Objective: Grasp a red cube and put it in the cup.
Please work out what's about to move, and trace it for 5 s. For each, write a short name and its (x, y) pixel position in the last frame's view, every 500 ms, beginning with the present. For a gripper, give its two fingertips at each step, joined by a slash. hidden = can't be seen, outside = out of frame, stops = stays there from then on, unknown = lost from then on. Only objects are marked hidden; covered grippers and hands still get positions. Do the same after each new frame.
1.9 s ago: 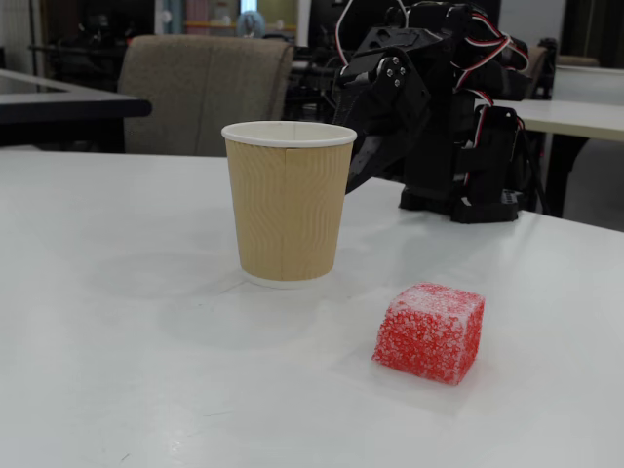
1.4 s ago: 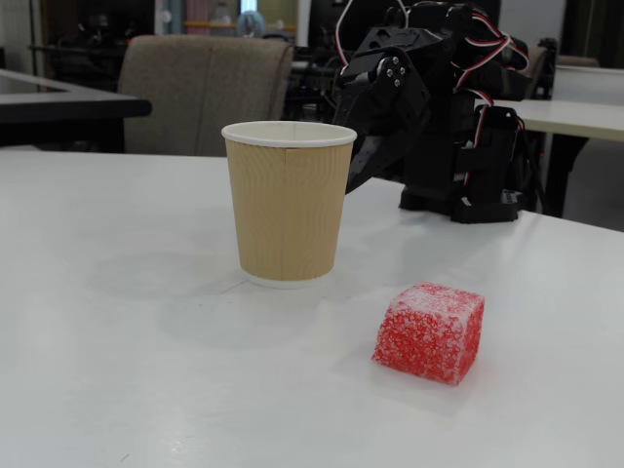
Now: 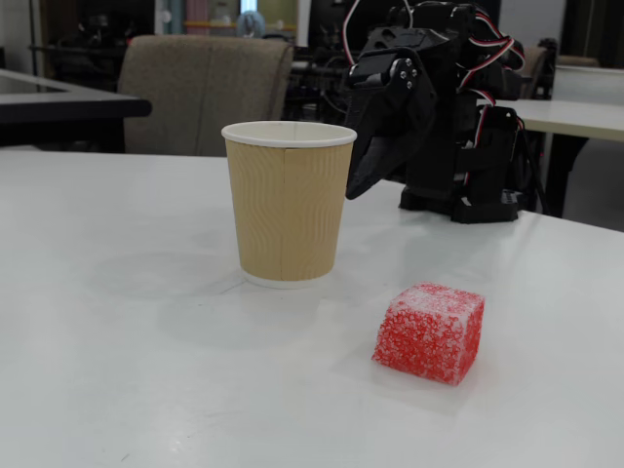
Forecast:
gripper: (349, 219)/(349, 219) (395, 227)/(395, 227) (438, 223)/(438, 223) (441, 225)/(441, 225) (441, 248)/(441, 249) (407, 258)/(407, 258) (378, 253)/(378, 253) (406, 253)/(407, 253) (423, 276)/(424, 276) (415, 317)/(447, 321) (374, 324)/(417, 331)

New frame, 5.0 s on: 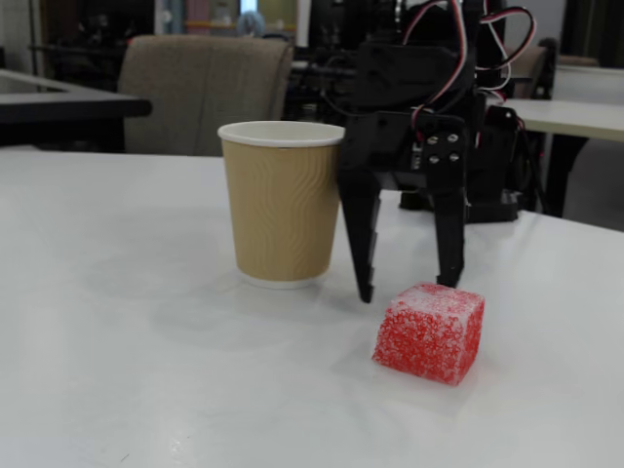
red foam cube: (430, 332) (441, 336) (449, 339) (449, 339) (449, 339) (449, 339) (444, 341) (437, 342) (432, 341) (429, 342) (426, 343)
tan paper cup: (284, 200) (270, 198) (258, 197) stops
gripper: (374, 324)/(417, 331) (329, 332)/(372, 341) (396, 332)/(441, 338) (411, 314)/(469, 322) (400, 342)/(466, 351) (404, 372)/(474, 382) (402, 382)/(474, 392) (375, 384)/(455, 397) (364, 380)/(460, 397) (361, 374)/(457, 391) (381, 370)/(476, 385)

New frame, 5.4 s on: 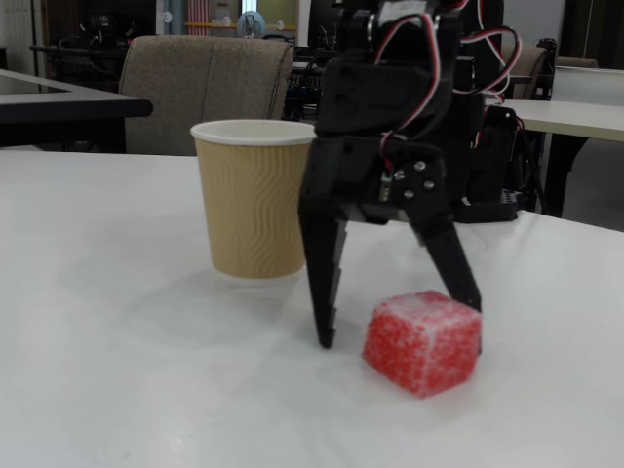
red foam cube: (423, 343) (395, 349) (381, 352) (346, 358) (312, 363) (304, 348) (325, 284) (380, 177) (335, 96) (294, 82) (274, 57)
gripper: (336, 375)/(432, 394) (303, 387)/(400, 410) (281, 394)/(379, 420) (275, 402)/(374, 428) (270, 404)/(317, 417) (268, 394)/(313, 407) (288, 309)/(329, 319) (340, 214)/(381, 222) (312, 132)/(348, 140) (270, 117)/(297, 125) (252, 87)/(276, 94)

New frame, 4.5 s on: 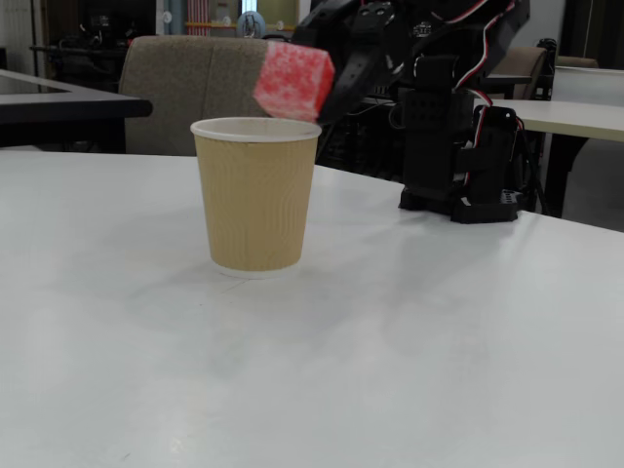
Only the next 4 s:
red foam cube: (294, 82) (274, 57) hidden hidden hidden hidden hidden hidden hidden
gripper: (270, 117)/(297, 125) (252, 87)/(276, 94) (250, 87)/(295, 101) (243, 96)/(279, 106) (233, 87)/(235, 87) (293, 138)/(293, 139) (348, 196)/(348, 196) (348, 209)/(348, 209) (336, 216)/(336, 216)

